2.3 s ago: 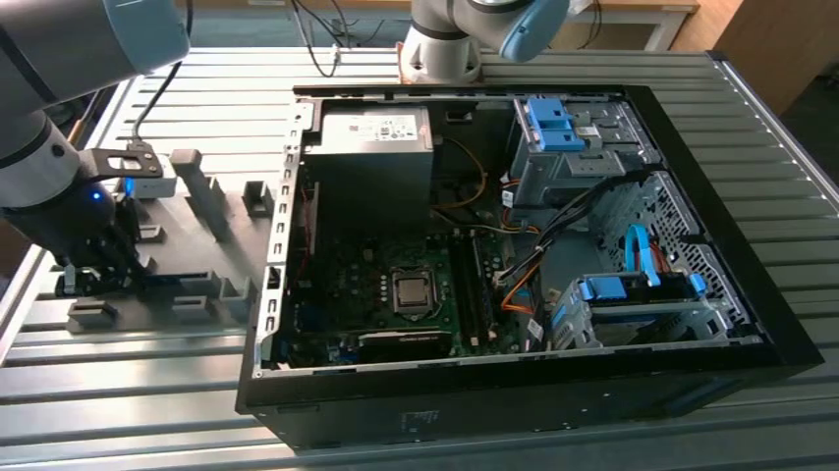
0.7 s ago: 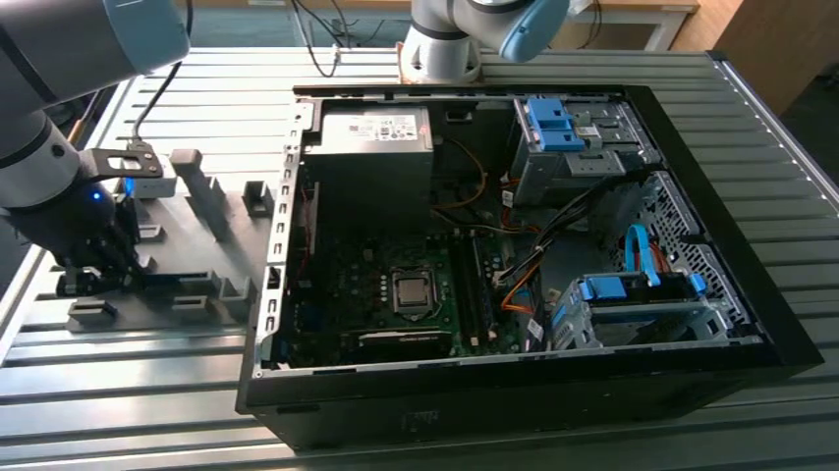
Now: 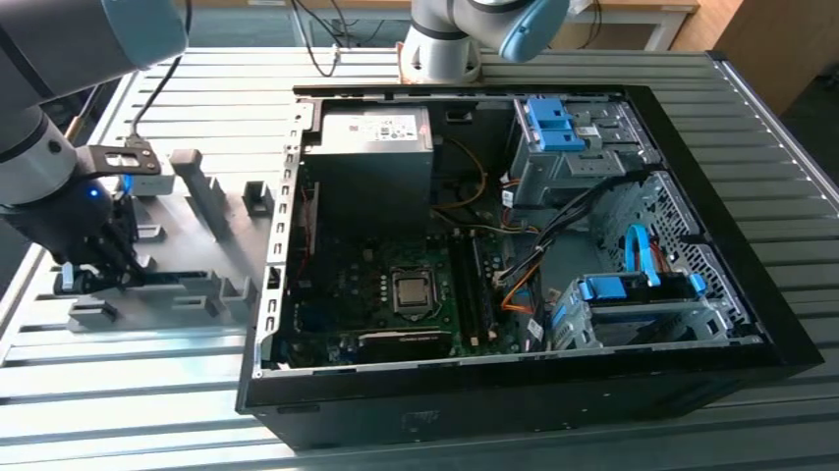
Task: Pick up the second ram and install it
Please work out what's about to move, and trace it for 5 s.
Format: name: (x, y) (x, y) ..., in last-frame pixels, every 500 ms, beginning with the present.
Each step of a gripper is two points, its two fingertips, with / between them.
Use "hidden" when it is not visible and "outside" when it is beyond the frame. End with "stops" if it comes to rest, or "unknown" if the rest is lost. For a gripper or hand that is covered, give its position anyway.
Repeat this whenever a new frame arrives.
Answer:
RAM stick: (131, 280) (128, 277) (126, 275) (123, 273) (122, 272) (121, 272) (119, 269) (116, 266) (114, 263) (112, 260) (110, 258)
gripper: (139, 278)/(137, 282) (137, 276)/(135, 280) (136, 275)/(134, 278) (132, 271)/(131, 274) (132, 271)/(130, 274) (131, 271)/(130, 274) (129, 268)/(128, 272) (127, 266)/(126, 269) (124, 263)/(123, 266) (121, 260)/(120, 264) (119, 258)/(118, 261)

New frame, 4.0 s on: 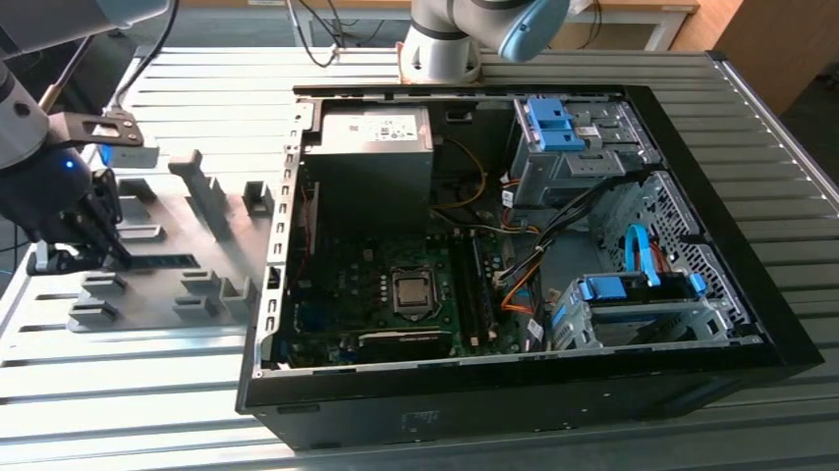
RAM stick: (114, 263) (112, 260) (110, 258) (108, 255) (106, 252) (103, 249) (101, 246) (99, 243) (96, 239) stops
gripper: (124, 263)/(123, 266) (121, 260)/(120, 264) (119, 258)/(118, 261) (117, 256)/(115, 259) (114, 253)/(113, 257) (112, 251)/(111, 254) (109, 248)/(107, 251) (106, 244)/(104, 248) (103, 241)/(101, 245) (100, 239)/(99, 242) (98, 236)/(97, 240)

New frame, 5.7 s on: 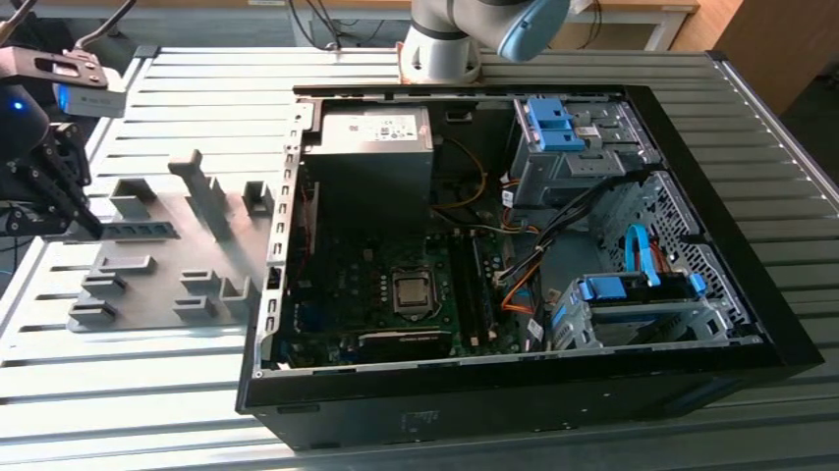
RAM stick: (89, 232) (87, 229) (85, 226) (82, 223) (80, 220) (76, 215) (73, 208) (69, 202) (63, 196) (59, 190) (54, 183)
gripper: (95, 233)/(93, 236) (93, 231)/(91, 234) (90, 228)/(88, 231) (87, 225)/(86, 229) (84, 221)/(82, 225) (79, 216)/(77, 220) (74, 211)/(72, 214) (68, 205)/(66, 209) (62, 199)/(60, 203) (56, 192)/(54, 196) (50, 186)/(48, 190)

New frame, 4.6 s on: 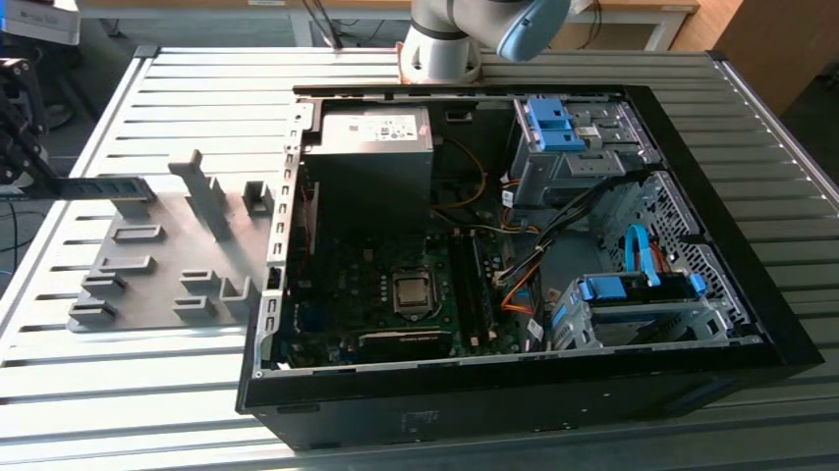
RAM stick: (58, 188) (53, 182) (48, 176) (44, 170) (40, 164) (37, 160) (39, 160) (43, 160) (50, 160) (56, 160) (63, 159)
gripper: (55, 191)/(52, 195) (49, 185)/(46, 189) (43, 179)/(41, 183) (37, 173)/(35, 177) (32, 167)/(29, 171) (28, 163)/(26, 167) (28, 163)/(26, 167) (34, 163)/(31, 167) (41, 163)/(38, 167) (48, 163)/(46, 166) (56, 163)/(54, 166)

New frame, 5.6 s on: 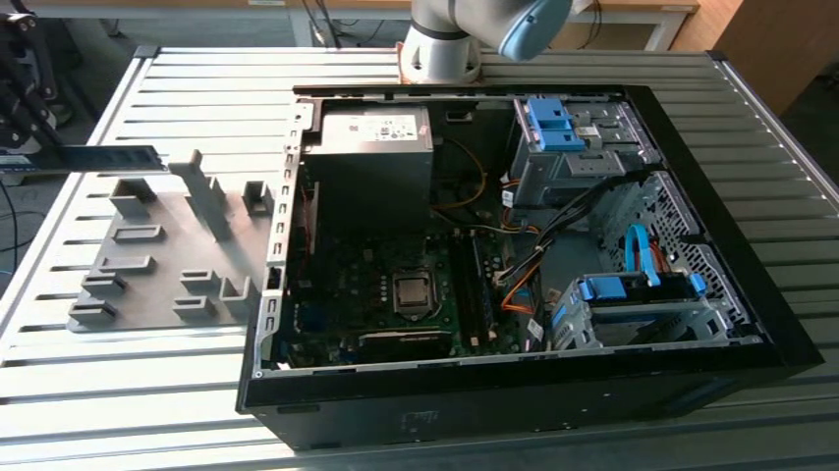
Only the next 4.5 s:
RAM stick: (71, 158) (77, 158) (84, 158) (91, 158) (98, 158) (105, 158) (109, 158) (114, 158) (119, 158) (123, 158)
gripper: (64, 162)/(62, 166) (71, 162)/(69, 166) (78, 162)/(76, 166) (85, 162)/(83, 166) (93, 162)/(91, 166) (98, 162)/(96, 166) (101, 162)/(99, 165) (105, 162)/(103, 165) (111, 162)/(109, 165) (117, 162)/(115, 165)

